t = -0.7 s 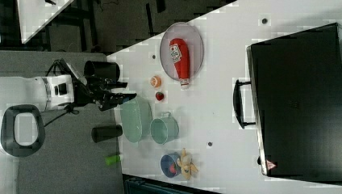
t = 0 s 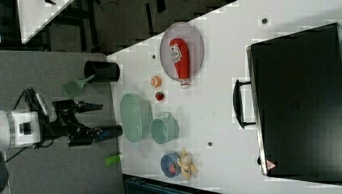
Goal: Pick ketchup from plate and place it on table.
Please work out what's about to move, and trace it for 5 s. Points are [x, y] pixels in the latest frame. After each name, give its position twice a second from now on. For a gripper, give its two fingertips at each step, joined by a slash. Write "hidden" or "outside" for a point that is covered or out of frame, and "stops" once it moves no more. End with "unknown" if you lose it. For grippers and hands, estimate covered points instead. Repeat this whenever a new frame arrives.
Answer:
red ketchup bottle: [181, 61] [181, 61] [181, 61] [181, 61] [181, 61] [181, 61] [180, 61] [179, 62] [177, 65] [170, 76] [164, 86]
black robot gripper: [103, 107]/[109, 133] [128, 96]/[139, 113] [152, 86]/[165, 94] [169, 78]/[177, 82] [175, 69]/[183, 72] [180, 60]/[189, 61] [180, 59]/[189, 61] [179, 60]/[188, 62] [176, 65]/[185, 67] [169, 77]/[178, 79] [163, 88]/[172, 91]

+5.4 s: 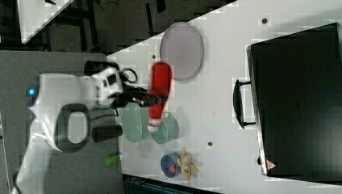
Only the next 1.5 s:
red ketchup bottle: [159, 94] [176, 107] [193, 117] [208, 121]
black robot gripper: [158, 97]/[167, 100] [174, 109]/[184, 112] [188, 117]/[198, 123] [191, 116]/[206, 127]

